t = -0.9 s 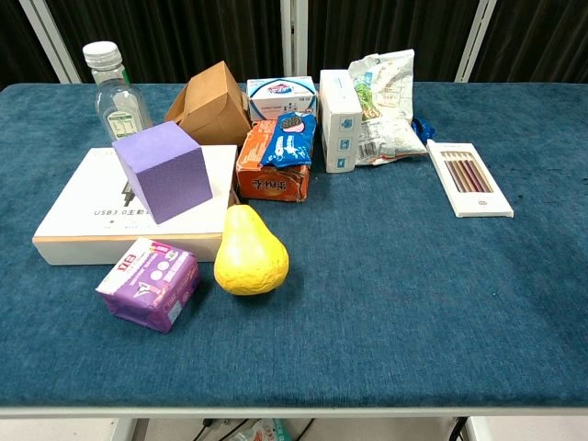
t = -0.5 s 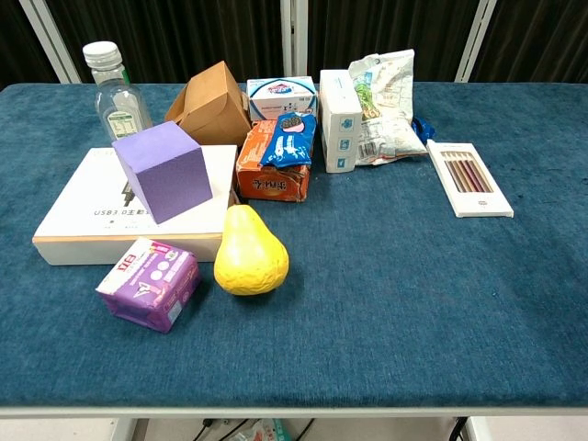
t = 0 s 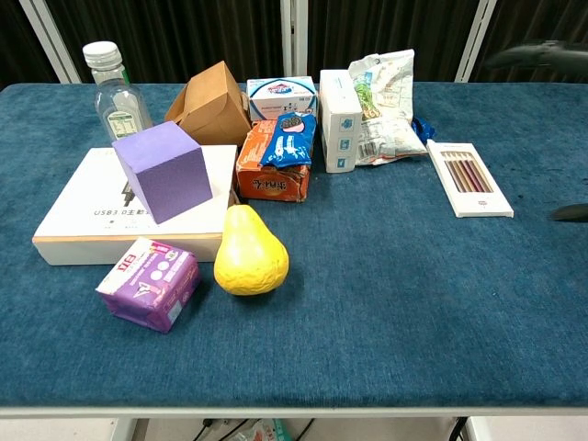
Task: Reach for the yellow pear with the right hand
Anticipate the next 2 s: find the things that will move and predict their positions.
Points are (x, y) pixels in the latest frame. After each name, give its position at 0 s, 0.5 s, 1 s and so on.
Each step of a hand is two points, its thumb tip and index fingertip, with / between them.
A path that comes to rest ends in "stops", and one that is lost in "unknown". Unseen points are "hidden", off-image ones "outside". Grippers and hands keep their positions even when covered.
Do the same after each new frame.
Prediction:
robot hand: (552, 215)/(488, 62) (344, 277)/(243, 143) (305, 304)/(212, 187) (277, 298)/(209, 215) (265, 282)/(218, 225)

